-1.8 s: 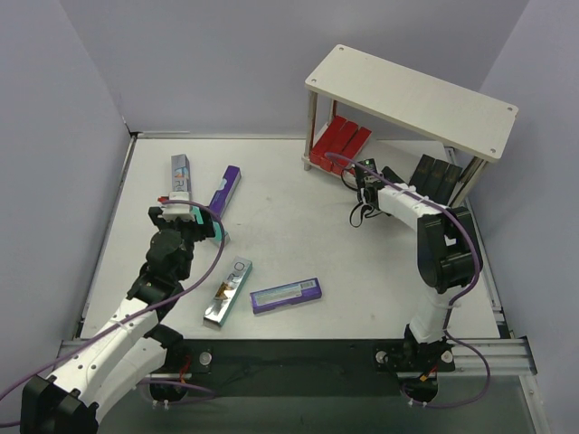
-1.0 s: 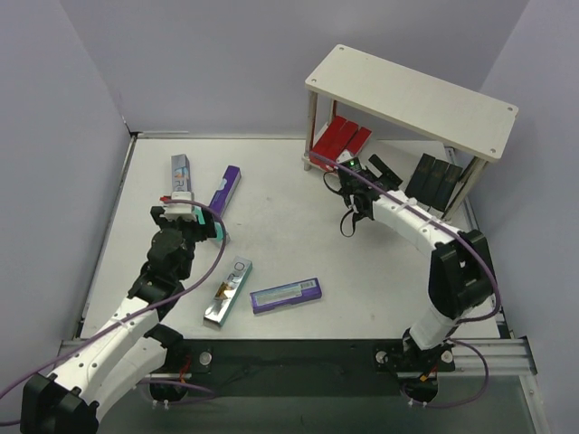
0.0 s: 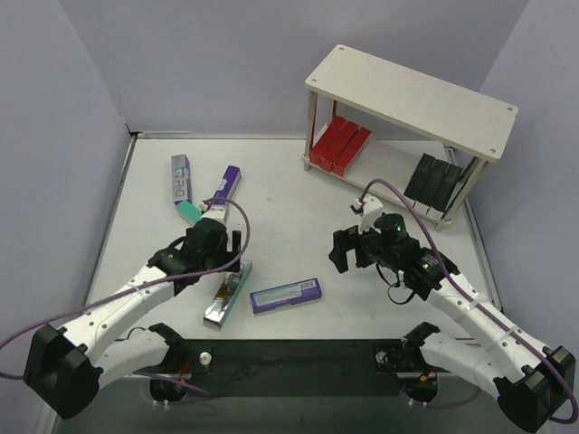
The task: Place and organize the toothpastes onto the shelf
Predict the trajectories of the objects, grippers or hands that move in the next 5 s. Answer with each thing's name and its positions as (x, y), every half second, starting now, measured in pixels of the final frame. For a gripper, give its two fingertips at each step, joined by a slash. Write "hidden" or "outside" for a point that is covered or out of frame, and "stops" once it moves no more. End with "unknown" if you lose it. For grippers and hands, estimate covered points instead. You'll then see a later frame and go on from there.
teal and silver toothpaste box: (228, 292) (228, 292) (228, 292) (238, 262) (257, 237) (272, 224) (278, 223) (280, 221) (285, 215) (290, 209) (294, 203)
left gripper: (191, 235)/(237, 235) (220, 267)/(252, 275) (224, 274)/(248, 281) (230, 244)/(253, 248) (247, 231)/(266, 223) (260, 223)/(279, 209) (266, 221)/(286, 208) (268, 220)/(288, 207) (273, 214)/(291, 200) (277, 209)/(294, 192) (281, 203)/(297, 185)
right gripper: (342, 271)/(360, 266) (344, 280)/(332, 264) (344, 281)/(331, 265) (339, 279)/(325, 263) (319, 283)/(300, 267) (307, 285)/(286, 270) (306, 280)/(285, 266) (309, 278)/(288, 263) (313, 275)/(292, 256) (315, 273)/(294, 252) (310, 269)/(290, 248)

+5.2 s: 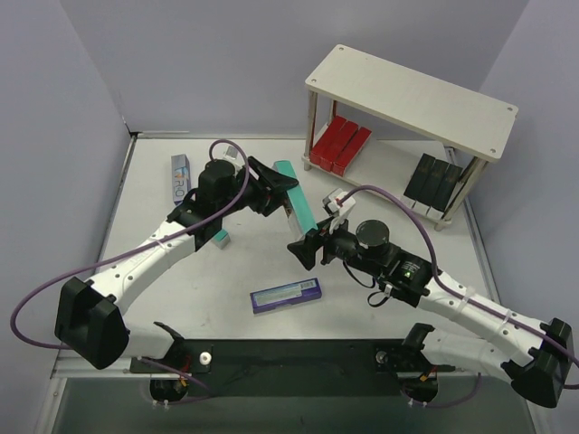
teal and silver toothpaste box: (296, 201) (298, 198) (299, 194) (323, 128) (354, 81) (361, 72) hidden (357, 80) (355, 79) (349, 73) (348, 71)
left gripper: (282, 201)/(299, 183) (284, 201)/(302, 183) (274, 188)/(286, 168) (188, 183)/(213, 162) (155, 200)/(199, 197) (155, 216)/(205, 216) stops
right gripper: (308, 268)/(289, 246) (312, 257)/(295, 235) (317, 250)/(302, 229) (337, 159)/(320, 155) (363, 96)/(337, 96) (372, 75)/(335, 75) (375, 74)/(333, 72) (371, 73)/(352, 70) (365, 78)/(346, 76) (357, 80)/(338, 77) (355, 79)/(336, 75)

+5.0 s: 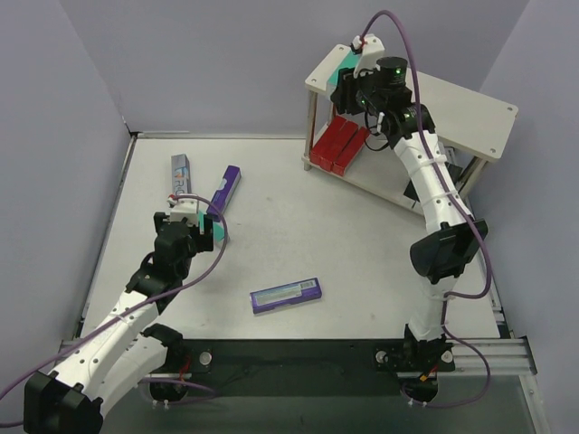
teal and silver toothpaste box: (203, 224) (203, 224) (203, 224) (203, 224) (203, 224) (202, 226) (206, 232) (225, 242) (243, 240) (253, 233) (262, 225)
left gripper: (157, 215)/(209, 217) (158, 216)/(209, 217) (157, 212)/(209, 212) (161, 215)/(207, 208) (173, 234)/(208, 211) (178, 232)/(209, 212) (191, 232)/(213, 217) (211, 240)/(232, 228) (229, 240)/(251, 228) (239, 235)/(261, 224) (241, 226)/(265, 217)
right gripper: (355, 79)/(336, 75) (358, 87)/(335, 87) (361, 138)/(339, 134) (359, 221)/(347, 201) (363, 258)/(350, 240) (353, 269)/(339, 252) (332, 281)/(317, 264) (306, 287)/(290, 268) (284, 279)/(266, 263) (275, 268)/(257, 255) (272, 255)/(255, 245)

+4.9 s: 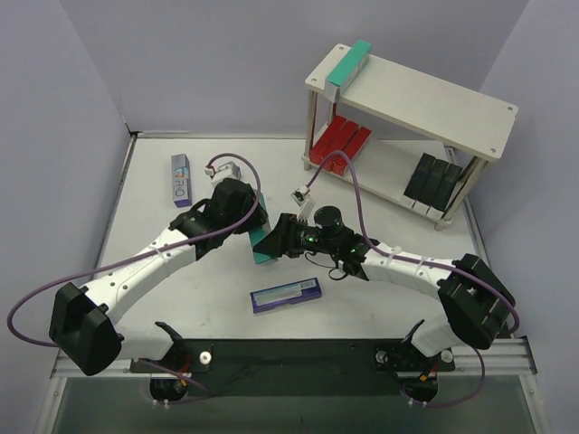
teal and silver toothpaste box: (260, 228) (278, 197) (304, 155) (347, 106) (375, 86) (377, 83) (375, 86) (376, 90) (377, 94) (376, 98) (374, 106)
left gripper: (245, 230)/(268, 220) (210, 197)/(242, 191) (181, 177)/(221, 175) (167, 209)/(224, 205) (174, 213)/(227, 216) stops
right gripper: (271, 258)/(253, 248) (287, 232)/(270, 220) (310, 197)/(292, 182) (344, 145)/(329, 125) (366, 115)/(356, 93) (368, 111)/(360, 84) (367, 116)/(360, 81) (370, 121)/(361, 84) (373, 125)/(363, 87) (372, 128)/(363, 94) (370, 133)/(361, 105)

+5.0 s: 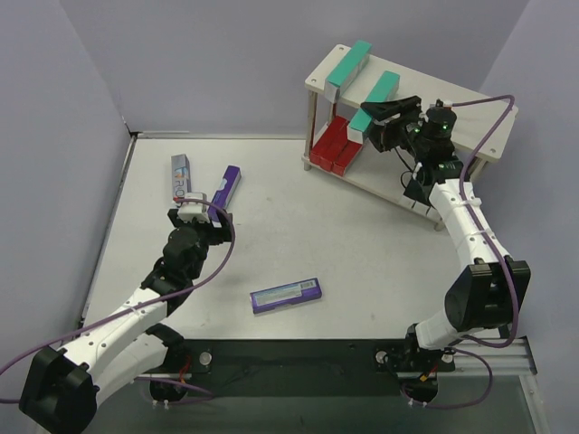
teal and silver toothpaste box: (374, 107) (372, 93) (373, 84) (377, 84) (377, 88) (373, 98) (374, 88) (384, 89) hidden hidden hidden
left gripper: (171, 212)/(228, 215) (175, 209)/(233, 216) (179, 204)/(239, 212) (179, 204)/(240, 213) stops
right gripper: (370, 134)/(361, 106) (368, 118)/(362, 88) (367, 106)/(369, 69) (370, 105)/(377, 60) (374, 111)/(374, 64) (378, 130)/(367, 82) (380, 113)/(372, 83) (390, 112)/(380, 83) (376, 103)/(390, 88) (345, 84)/(407, 97) (343, 78)/(401, 88)

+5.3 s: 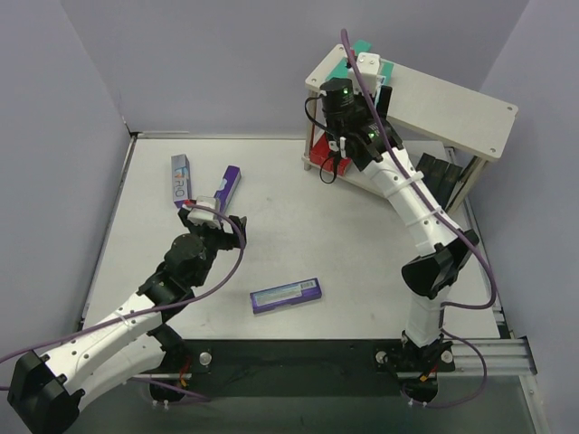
teal and silver toothpaste box: (376, 91) (379, 90) (380, 90) (377, 87) (372, 82) (371, 83) (370, 83) (370, 83) (369, 82) (366, 78) (364, 75)
right gripper: (337, 81)/(387, 88) (342, 83)/(390, 91) (359, 107)/(375, 98) (366, 119)/(363, 99) (360, 118)/(358, 93) (363, 122)/(356, 95) (382, 107)/(371, 84) (382, 98)/(372, 79) (374, 94)/(366, 78) (371, 90)/(364, 75) (369, 87)/(362, 72)

